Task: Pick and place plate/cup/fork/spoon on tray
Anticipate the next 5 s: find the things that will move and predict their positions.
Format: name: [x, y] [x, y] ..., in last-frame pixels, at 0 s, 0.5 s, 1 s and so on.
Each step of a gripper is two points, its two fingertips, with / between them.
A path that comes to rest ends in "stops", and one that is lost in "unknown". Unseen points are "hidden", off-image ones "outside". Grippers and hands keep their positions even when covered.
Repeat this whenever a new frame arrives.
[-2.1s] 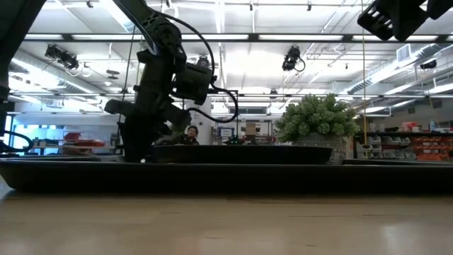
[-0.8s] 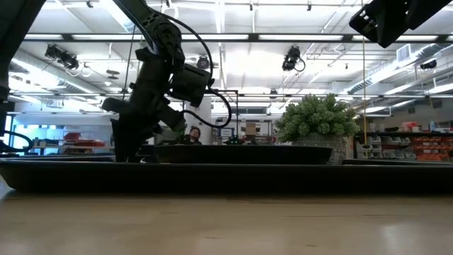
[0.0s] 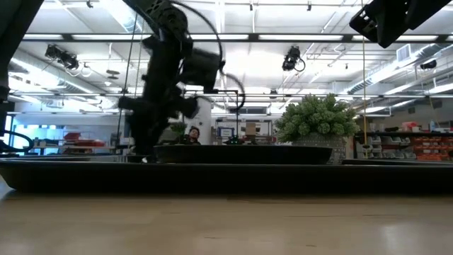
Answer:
wooden-handled spoon: [142, 164] hidden hidden hidden hidden [136, 149] [139, 149] [142, 149] hidden hidden [115, 147]
robot's left gripper: [149, 152]/[139, 155] [164, 148]/[157, 149] [159, 158]/[153, 160] [155, 148]/[150, 149] [163, 150]/[160, 148] [145, 169]/[141, 169] [152, 166]/[151, 169] [149, 163]/[147, 166] [154, 158]/[152, 161] [145, 158]/[142, 160] [128, 160]/[124, 164]
robot's right gripper: [410, 29]/[383, 46] [425, 25]/[396, 44] [427, 24]/[397, 43] [426, 23]/[396, 43] [427, 25]/[398, 44] [416, 29]/[390, 47] [410, 31]/[386, 49] [408, 33]/[384, 50] stops

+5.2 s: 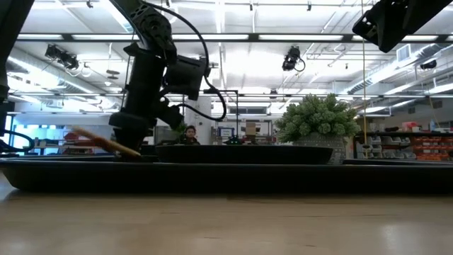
wooden-handled spoon: [115, 147] [106, 153] [105, 153] [104, 154] [104, 154] [105, 154] [116, 153] [125, 150] [125, 149] [122, 138] [123, 113]
wooden-handled fork: [108, 147] [89, 154] [106, 161] [113, 165] [113, 165] [113, 165] [122, 166] [126, 166] stops
robot's left gripper: [132, 162]/[128, 166] [137, 160]/[132, 164] [122, 155]/[116, 159] [118, 152]/[111, 156] [91, 143]/[77, 145] [88, 164]/[75, 169] [94, 165]/[91, 167] [106, 155]/[102, 157] [105, 154]/[102, 156] [93, 147]/[90, 149] [102, 110]/[105, 110]
robot's right gripper: [408, 34]/[384, 51] [408, 34]/[384, 51] [408, 34]/[384, 51] [408, 34]/[384, 51] [411, 35]/[387, 52] [410, 35]/[386, 52] [394, 44]/[373, 56] [397, 33]/[377, 46] [404, 4]/[384, 21] [399, 46]/[384, 56] [396, 56]/[382, 64]

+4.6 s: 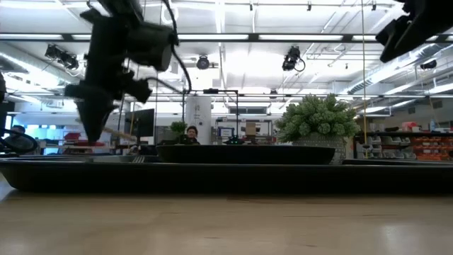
wooden-handled spoon: [122, 136] [123, 110] [127, 100] [135, 122] [138, 137] [141, 151] [144, 164] stops
robot's left gripper: [95, 141]/[93, 143] [99, 110]/[103, 110] [97, 104]/[105, 102] [118, 135]/[128, 134] [118, 151]/[129, 151] [121, 166]/[138, 165] [136, 140]/[149, 139] [141, 133]/[151, 133] [134, 148]/[143, 149] [129, 138]/[151, 140] [136, 132]/[156, 133]
robot's right gripper: [398, 51]/[383, 60] [402, 55]/[386, 64] [442, 64]/[417, 75] outside/[440, 67] outside outside outside outside outside [394, 37]/[380, 43] [336, 56]/[335, 56]

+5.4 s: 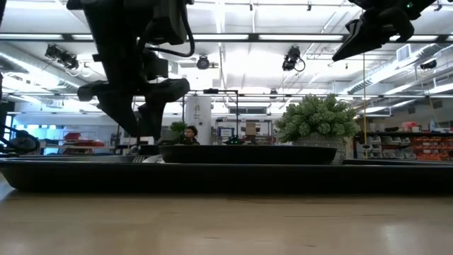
wooden-handled fork: [126, 166] [126, 166] [126, 166] [128, 166] [132, 166] [132, 166] [132, 166] [132, 166] hidden [115, 166] [115, 166]
robot's left gripper: [139, 137]/[160, 138] [146, 135]/[157, 136] [150, 150]/[150, 150] [140, 149]/[140, 149] [136, 167]/[136, 167] [140, 156]/[140, 156] [142, 158]/[142, 158] [144, 156]/[144, 156] [137, 168]/[137, 168] [117, 168]/[117, 168] [136, 164]/[136, 164]
robot's right gripper: [334, 58]/[334, 58] [336, 60]/[336, 60] [339, 64]/[339, 64] [341, 66]/[341, 66] [342, 66]/[342, 66] stops

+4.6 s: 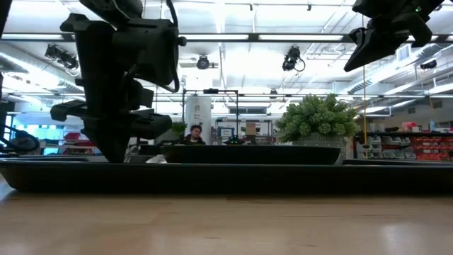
wooden-handled spoon: [147, 164] [147, 164] [149, 165] [131, 154] [133, 161] [135, 165] stops
robot's left gripper: [119, 167]/[119, 167] [139, 163]/[139, 163] [162, 160]/[162, 160] [152, 169]/[152, 169] [146, 169]/[146, 169] [145, 151]/[149, 151] [102, 117]/[108, 112] outside outside outside outside
robot's right gripper: [346, 69]/[346, 69] [346, 65]/[345, 65] [347, 74]/[347, 74] [350, 64]/[350, 64] [353, 56]/[353, 56] [354, 57]/[353, 57] [357, 53]/[357, 53] [367, 42]/[367, 42] [380, 32]/[380, 32] stops

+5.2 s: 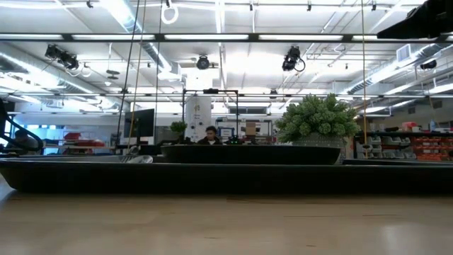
amber faceted cup: hidden hidden hidden [110, 74] [156, 89] [158, 96] [157, 112] [151, 129] [148, 133] [148, 135] [152, 135]
robot's left gripper: outside outside outside [120, 55]/[121, 55] [158, 74]/[159, 74] [160, 81]/[161, 81] [154, 96]/[155, 96] [149, 114]/[150, 114] [149, 119]/[150, 119] stops
robot's right gripper: [378, 35]/[378, 35] [378, 35]/[378, 35] [378, 34]/[378, 34] [378, 34]/[378, 34] [375, 38]/[375, 38] [345, 72]/[345, 72] [342, 74]/[341, 74] stops

